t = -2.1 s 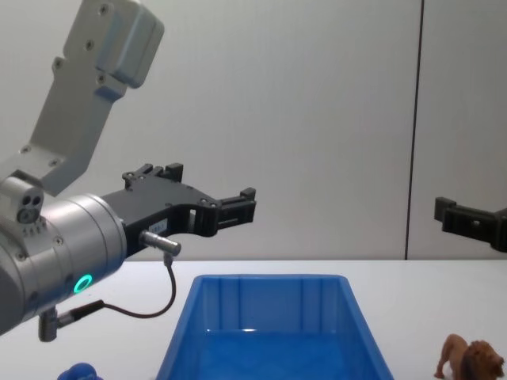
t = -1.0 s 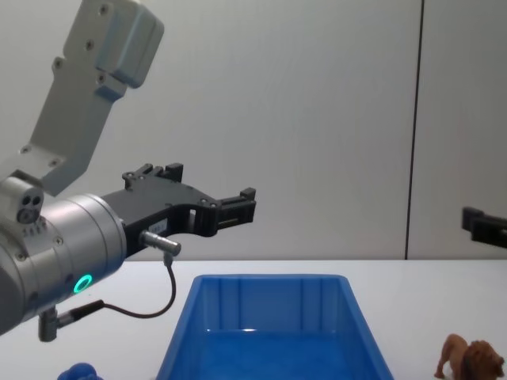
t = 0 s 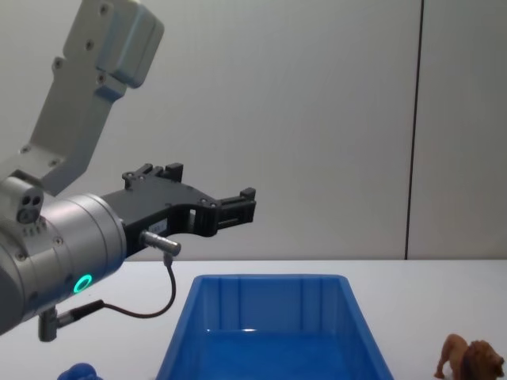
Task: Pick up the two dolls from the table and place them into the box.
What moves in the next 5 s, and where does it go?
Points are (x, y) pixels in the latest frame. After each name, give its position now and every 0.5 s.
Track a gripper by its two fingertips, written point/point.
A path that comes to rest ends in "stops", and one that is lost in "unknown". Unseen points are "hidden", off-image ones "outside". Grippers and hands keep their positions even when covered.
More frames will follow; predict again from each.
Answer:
pink toy pig: hidden hidden hidden (505, 320) (463, 260) (378, 254) (272, 351) (269, 354) stops
right gripper: outside outside outside outside (445, 249)/(477, 240) (388, 246)/(421, 236) (325, 260)/(365, 246) (358, 268)/(412, 250) (415, 285)/(473, 268) (436, 326)/(495, 308) (446, 362)/(499, 347)

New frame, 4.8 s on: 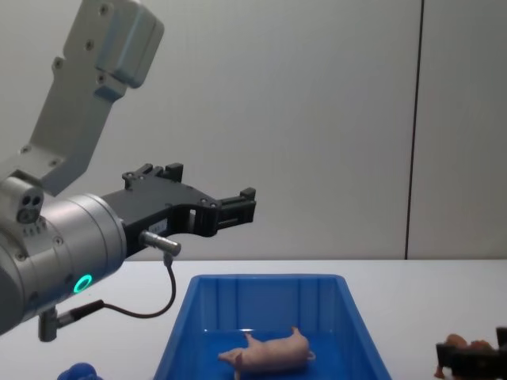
pink toy pig: (269, 354) (269, 354) (269, 354) (269, 354) (261, 351) (252, 348) stops
brown toy lion: (471, 361) (471, 361) (469, 336) (409, 265) (305, 304) (223, 377) stops
blue toy figure: (80, 375) (80, 375) (80, 375) (80, 375) (80, 375) (80, 375) (80, 375) (80, 375) (80, 375) (80, 375) (84, 366)
left gripper: (176, 169)/(249, 194) (176, 169)/(249, 194) (176, 169)/(249, 194) (176, 169)/(249, 194) (176, 169)/(249, 194) (176, 169)/(249, 194) (175, 170)/(248, 195) (149, 185)/(223, 214) (88, 238)/(165, 268) (44, 304)/(121, 333) (38, 335)/(108, 362)
right gripper: (441, 355)/(501, 337) (453, 374)/(497, 363) (454, 346)/(496, 336) (397, 273)/(438, 263) (338, 252)/(381, 239) (313, 267)/(365, 249) (381, 276)/(433, 256) (421, 283)/(473, 262) (434, 284)/(485, 263) (437, 284)/(489, 263) (438, 284)/(490, 263)

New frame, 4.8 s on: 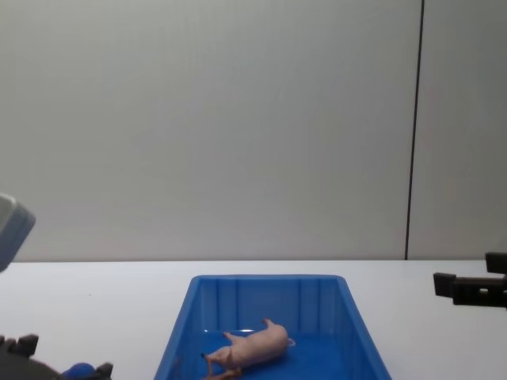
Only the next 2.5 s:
blue toy figure: (80, 375) (90, 352) (99, 328) (123, 314) (204, 333) (286, 353)
left gripper: (29, 341)/(105, 370) (50, 327)/(113, 350) (71, 312)/(121, 330) (102, 289)/(144, 304) (173, 234)/(228, 257) (243, 179)/(313, 210)

